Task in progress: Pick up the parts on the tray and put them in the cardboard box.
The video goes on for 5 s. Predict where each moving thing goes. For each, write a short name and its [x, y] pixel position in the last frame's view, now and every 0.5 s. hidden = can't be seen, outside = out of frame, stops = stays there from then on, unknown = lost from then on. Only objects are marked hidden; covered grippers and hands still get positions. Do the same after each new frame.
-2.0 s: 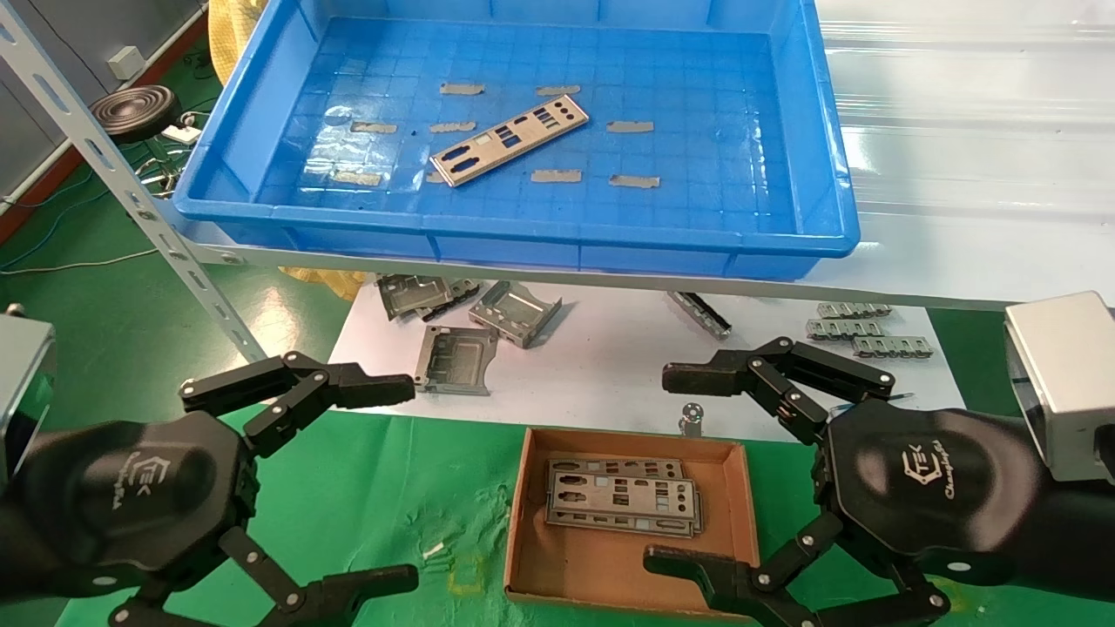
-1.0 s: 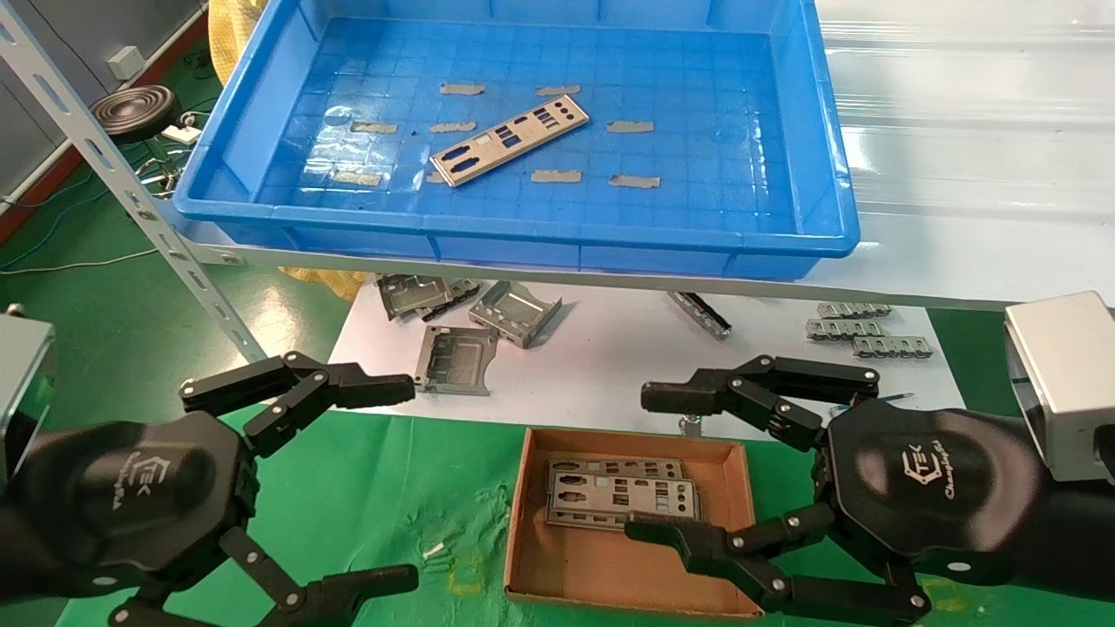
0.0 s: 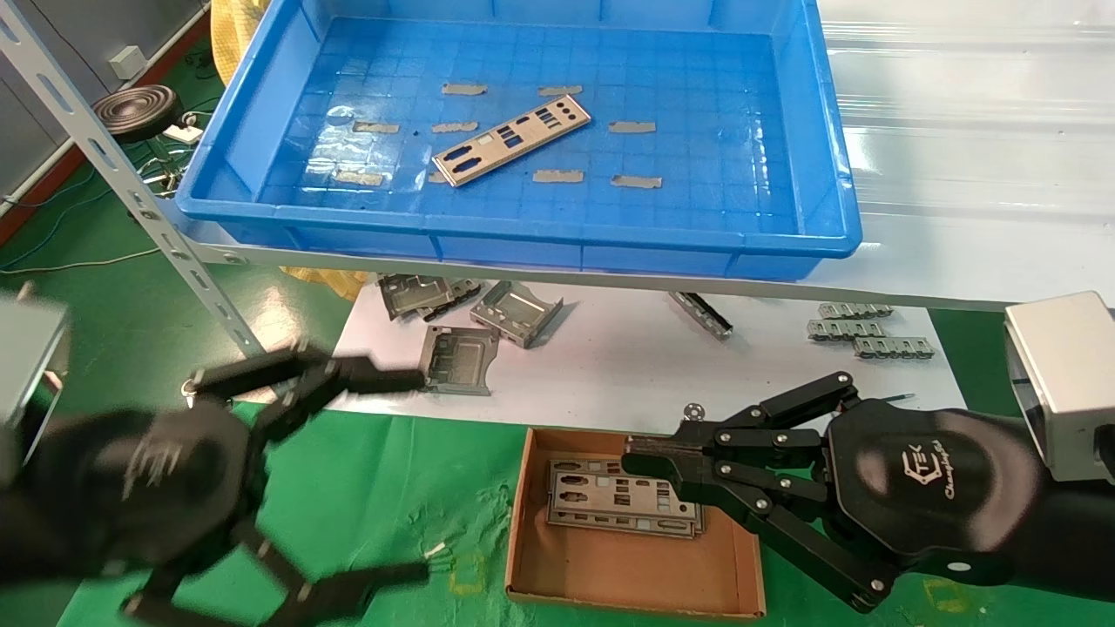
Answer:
metal I/O shield plate: [510, 139] [510, 139] [510, 139] [510, 139] [510, 139] [510, 139] [512, 142] [511, 125] [508, 95] [514, 67] [564, 214]
robot's left gripper: [381, 447] [486, 124] [502, 80] [512, 104] [515, 119] [517, 135] [522, 136] [525, 135] [521, 95] [521, 35] [563, 169]
robot's right gripper: [669, 466] [669, 466] [669, 466] [670, 466] [680, 468] [694, 470] stops

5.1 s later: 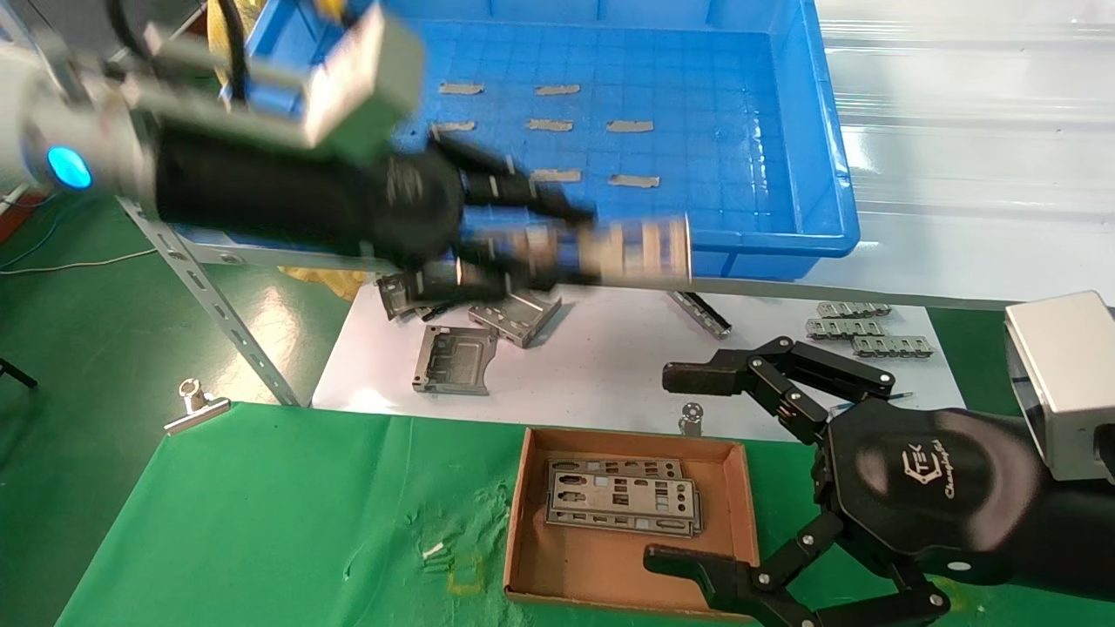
metal I/O shield plate: [577, 253] [652, 576] [627, 507] [621, 504] [616, 514] [616, 528] [615, 543] stops
robot's left gripper: [572, 229] [638, 531] [642, 507] [635, 499] [635, 495] [637, 487] [613, 472] [557, 444] [482, 433] [398, 457] [355, 493]

